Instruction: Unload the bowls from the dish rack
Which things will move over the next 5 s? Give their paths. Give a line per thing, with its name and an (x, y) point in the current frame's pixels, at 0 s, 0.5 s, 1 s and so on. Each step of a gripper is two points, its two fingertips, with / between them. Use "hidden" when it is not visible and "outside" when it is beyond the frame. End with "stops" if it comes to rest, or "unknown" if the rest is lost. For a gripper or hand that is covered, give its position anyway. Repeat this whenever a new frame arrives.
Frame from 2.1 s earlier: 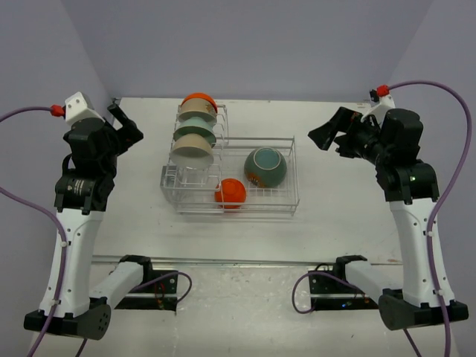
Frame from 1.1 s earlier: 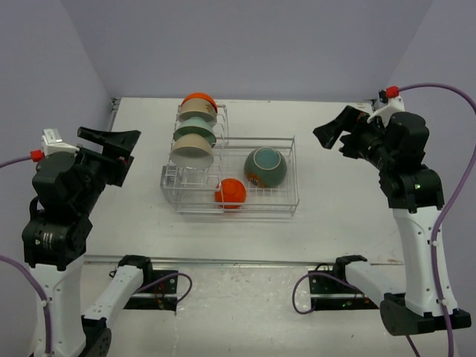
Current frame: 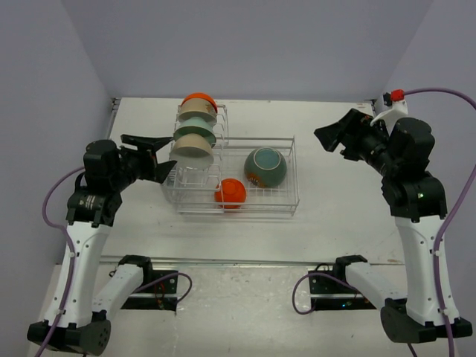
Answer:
robot's left gripper: (175, 159)/(172, 138) (187, 154)/(186, 134) (189, 151)/(189, 132) (178, 157)/(177, 139) (203, 165)/(207, 149) (179, 155)/(178, 141) (179, 158)/(178, 143) (188, 155)/(188, 140) (192, 147)/(192, 135) (195, 140)/(195, 139) (195, 139)/(195, 139)

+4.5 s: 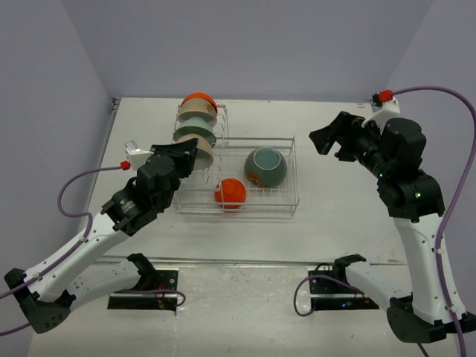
plain beige bowl: (192, 152) (192, 151) (191, 150) (160, 136) (122, 138) (98, 149) hidden (105, 165) (105, 171) (106, 175) (107, 176)
robot's left gripper: (195, 143)/(195, 139) (195, 139)/(195, 139) (195, 138)/(195, 138) (188, 129)/(188, 129) (91, 117)/(91, 117) (127, 141)/(127, 141) (96, 132)/(96, 131) (117, 154)/(117, 154) (117, 164)/(117, 164) (119, 169)/(119, 169) (119, 168)/(126, 163)
robot's right gripper: (312, 133)/(337, 137) (312, 133)/(337, 137) (311, 133)/(337, 137) (312, 133)/(339, 136) (310, 132)/(337, 136) (302, 132)/(327, 135) (300, 133)/(325, 135) (297, 133)/(322, 136) (292, 133)/(317, 136) (291, 132)/(316, 134) (289, 135)/(315, 137)

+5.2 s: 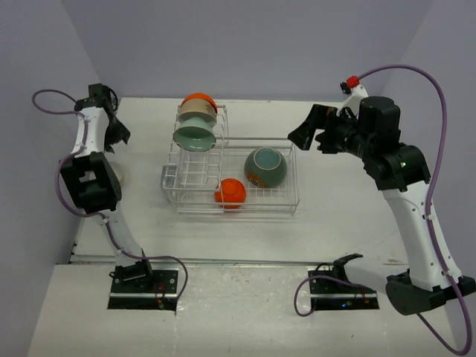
light green bowl: (195, 135) (195, 135) (195, 135) (195, 135) (195, 135) (195, 135) (195, 133) (194, 130) (196, 132) (183, 117) (151, 128)
robot's left gripper: (114, 152)/(125, 144) (117, 118)/(121, 107) (168, 147)/(166, 132) (196, 137)/(195, 121) (196, 131)/(194, 116) (198, 124)/(197, 115) (200, 121)/(200, 119) (198, 119)/(198, 117) (197, 120)/(196, 119) (187, 108)/(187, 106) (144, 110)/(145, 109)
robot's right gripper: (290, 135)/(315, 137) (294, 137)/(319, 137) (296, 143)/(321, 144) (299, 142)/(324, 143) (299, 141)/(324, 142) (299, 139)/(324, 139) (300, 139)/(326, 137) (299, 139)/(326, 137) stops

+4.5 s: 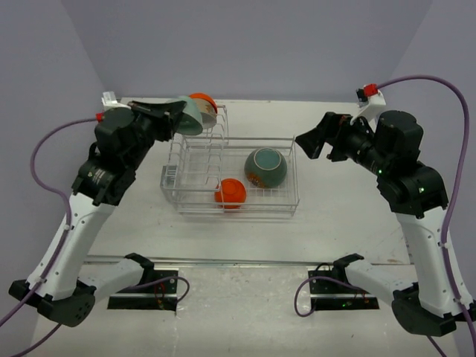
light green bowl: (182, 116) (149, 128) (117, 141) (104, 154) hidden hidden hidden (105, 173) stops
robot's left gripper: (184, 103)/(184, 102) (143, 114)/(144, 112) (117, 129)/(117, 129) (112, 146)/(113, 146) (112, 162)/(113, 161) (113, 165)/(114, 164) (107, 163)/(115, 158) (127, 108)/(132, 96) (172, 127)/(172, 112) (195, 138)/(193, 124) (204, 120)/(202, 110)

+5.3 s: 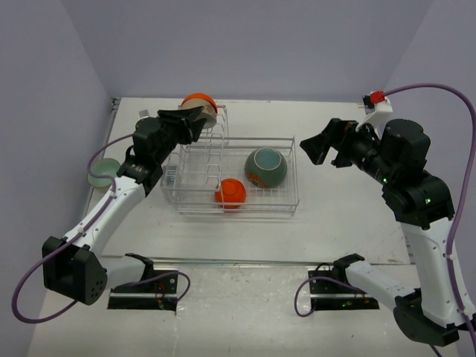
robot's left gripper: (205, 117)/(202, 107) (199, 114)/(197, 104) (195, 110)/(193, 103) (193, 109)/(191, 104) (195, 103)/(195, 102) (195, 103)/(195, 103) (194, 105)/(194, 105) (194, 107)/(194, 107) (192, 104)/(192, 104) (192, 103)/(192, 103) (194, 112)/(193, 111)

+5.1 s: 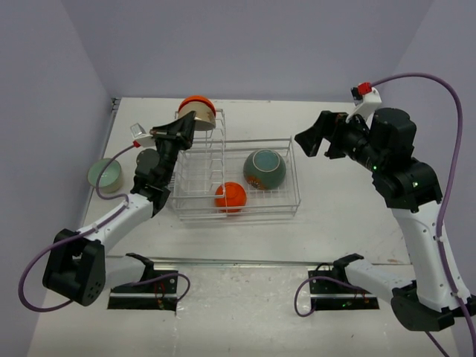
beige bowl with flower pattern: (196, 116) (199, 115) (199, 114) (198, 112) (195, 103) (166, 110) (135, 118) (107, 128) (103, 152) (102, 166) (103, 168)
robot's left gripper: (194, 112)/(194, 112) (196, 111)/(196, 110) (197, 110)/(196, 110) (195, 109)/(195, 108) (191, 100)/(191, 100) (171, 89)/(171, 89) (104, 59)/(104, 58) (120, 117)/(120, 116) (107, 140)/(108, 140) (108, 157)/(109, 156) (110, 162)/(111, 161)

